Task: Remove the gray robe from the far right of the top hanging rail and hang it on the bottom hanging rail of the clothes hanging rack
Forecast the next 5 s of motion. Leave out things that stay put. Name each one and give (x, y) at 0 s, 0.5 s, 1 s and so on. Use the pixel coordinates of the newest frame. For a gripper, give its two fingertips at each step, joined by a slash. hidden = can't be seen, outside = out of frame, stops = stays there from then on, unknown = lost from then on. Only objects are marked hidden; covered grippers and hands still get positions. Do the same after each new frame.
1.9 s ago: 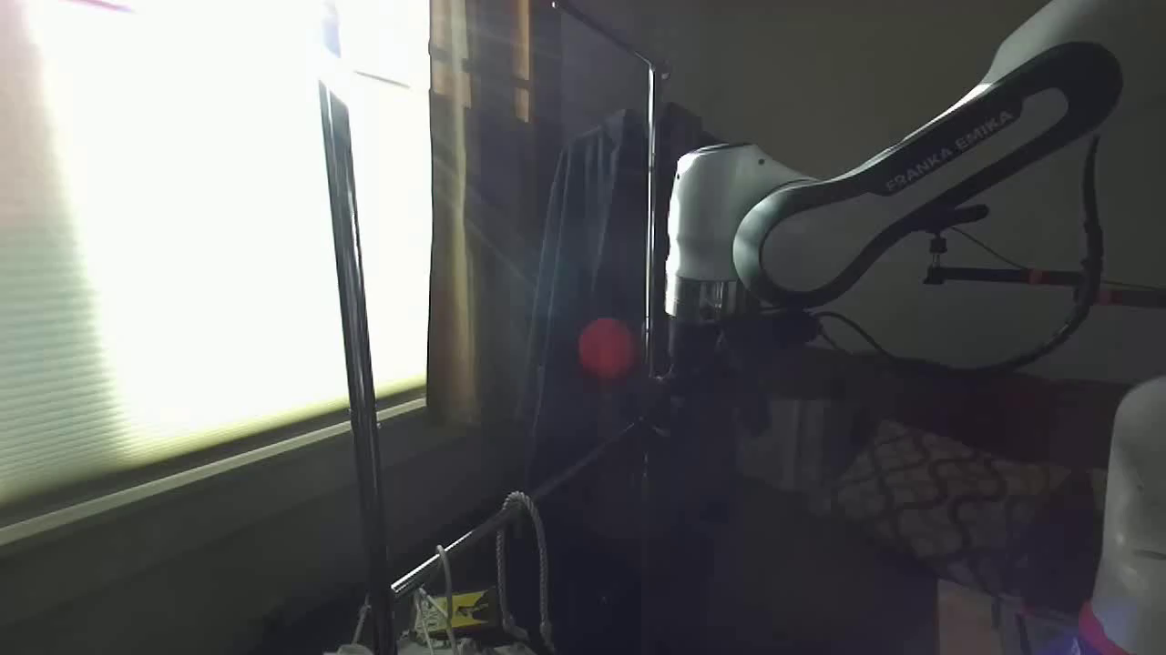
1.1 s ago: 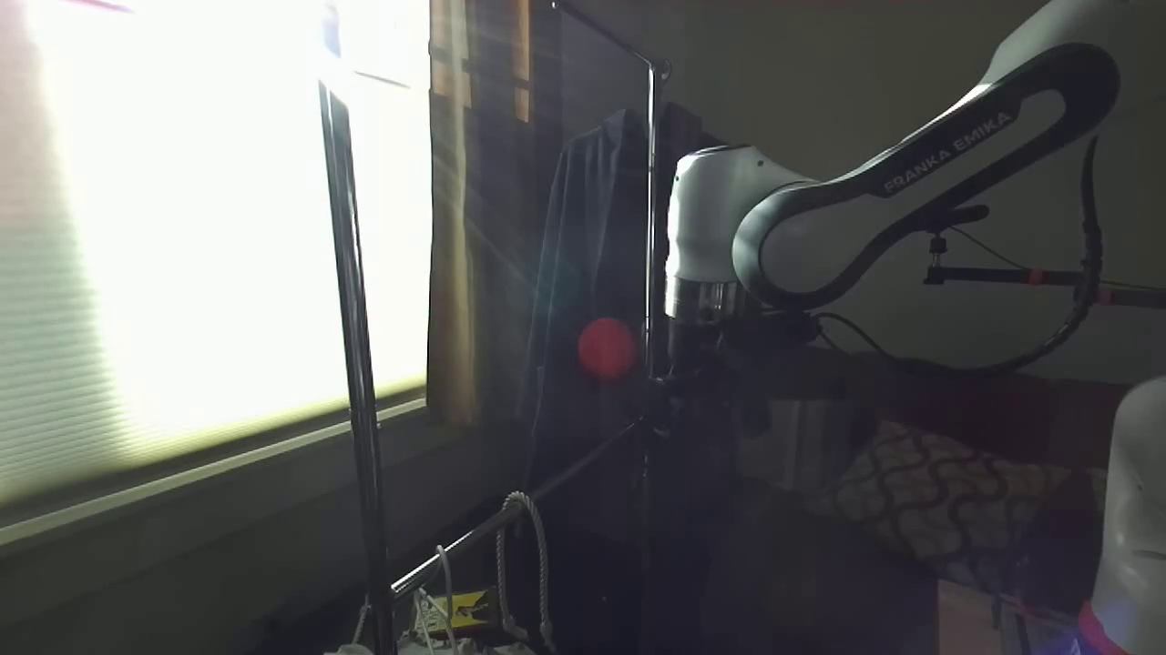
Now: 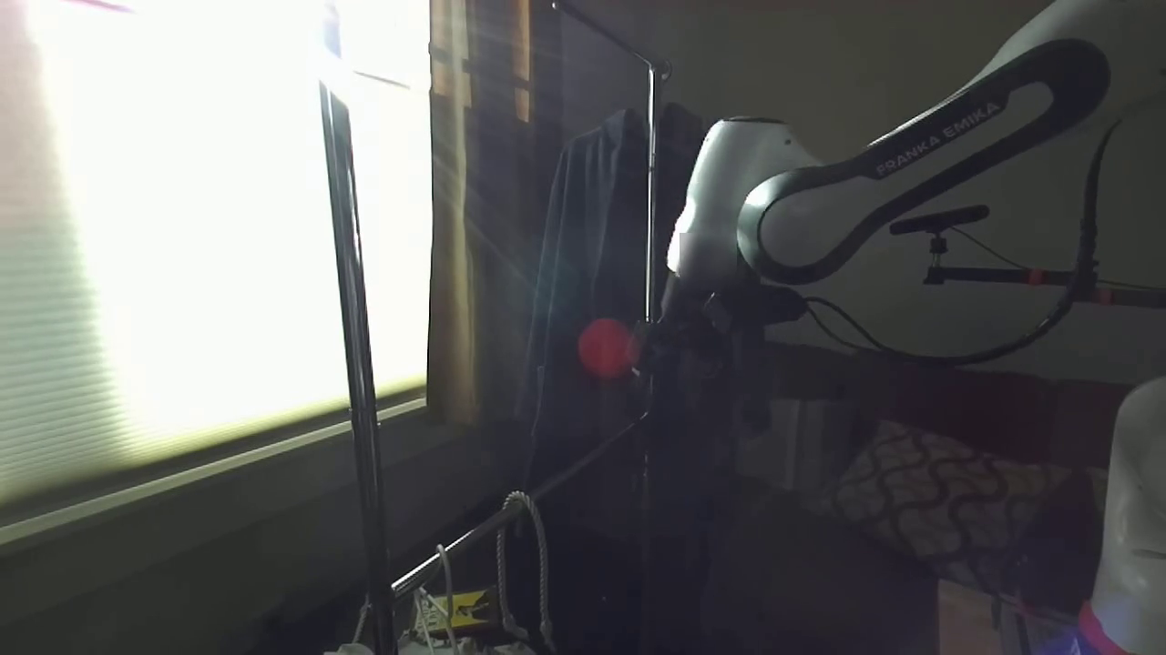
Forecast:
gripper: (685, 381)/(640, 393) (684, 377)/(640, 389) (682, 352)/(641, 363) (717, 237)/(688, 238) (722, 189)/(692, 181) (759, 108)/(733, 104) (742, 89)/(716, 86) (737, 108)/(714, 114) (717, 130)/(707, 136) (719, 119)/(708, 125) (693, 138)/(685, 139)

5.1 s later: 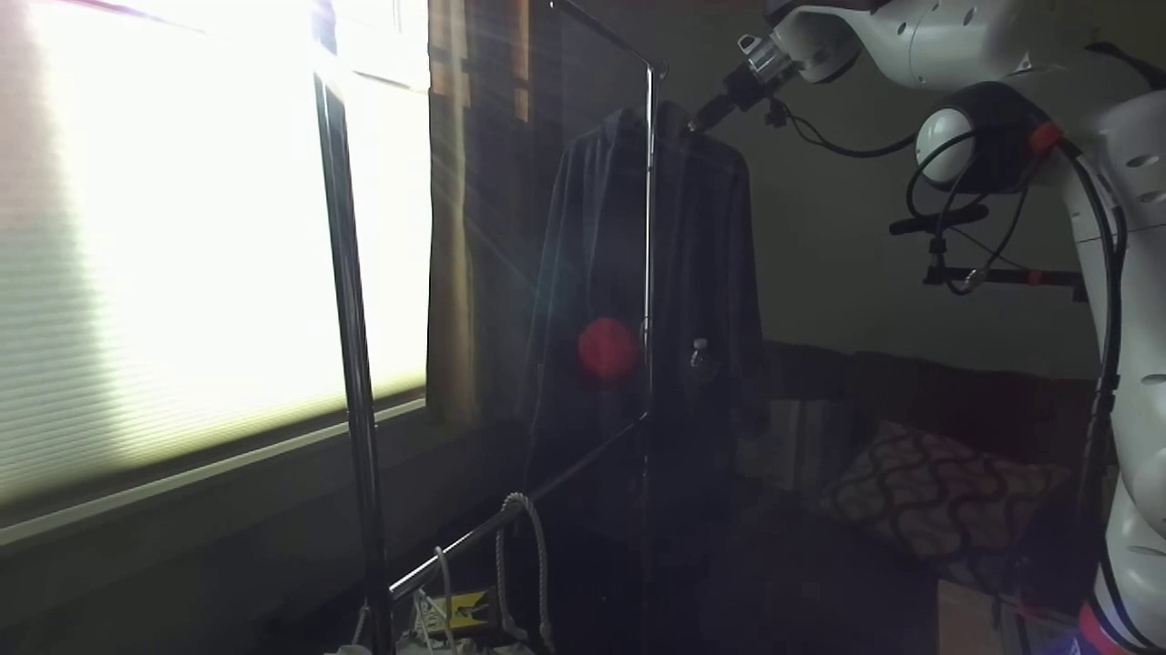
dark gray robe on a hanger: (641, 349) (641, 351) (654, 350) (656, 348) (672, 341) (700, 342) (728, 360) (780, 396) (802, 418) (798, 441) (800, 481)
gripper: (690, 139)/(682, 140) (671, 135)/(655, 134) (684, 144)/(677, 145) (684, 142)/(683, 142) (700, 126)/(698, 125) (721, 98)/(719, 97) (761, 127)/(759, 126) (792, 169)/(790, 169) (816, 193)/(815, 192) (803, 229)/(802, 229) (829, 295)/(829, 295)

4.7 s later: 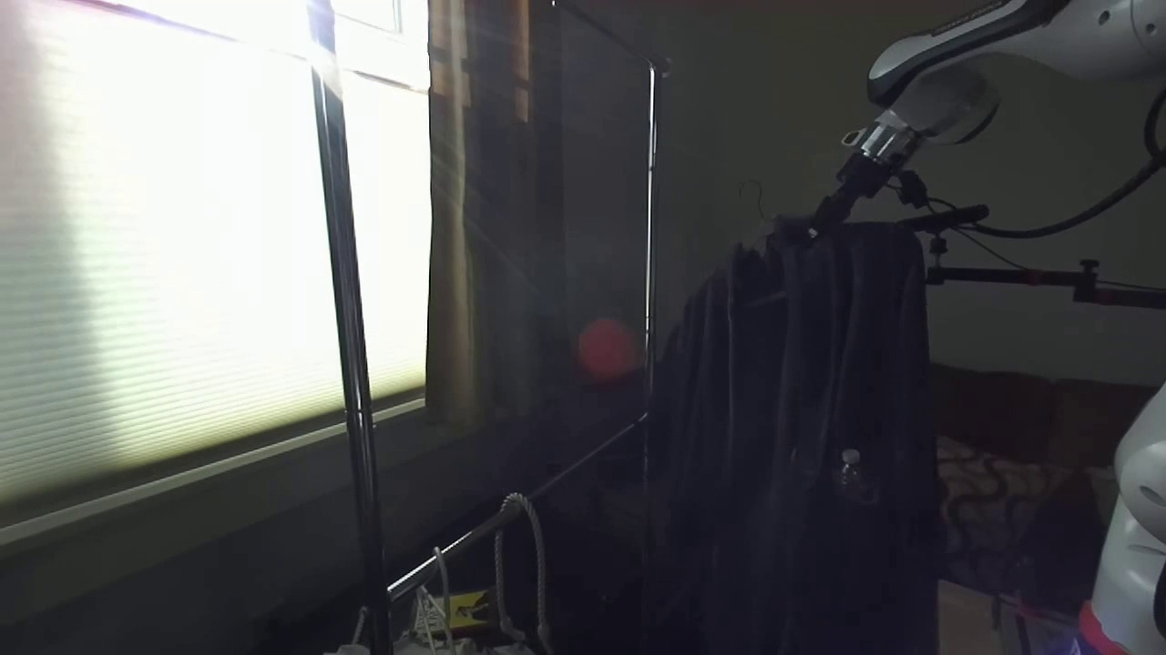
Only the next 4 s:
dark gray robe on a hanger: (794, 455) (803, 495) (800, 525) (774, 543) (721, 578) (680, 597) (660, 604) (649, 611) (642, 618)
gripper: (807, 250)/(806, 250) (835, 316)/(835, 315) (820, 347)/(821, 347) (795, 381)/(796, 380) (734, 446)/(734, 445) (691, 479)/(690, 478) (660, 488)/(659, 488) (653, 510)/(651, 510) (664, 505)/(655, 504)

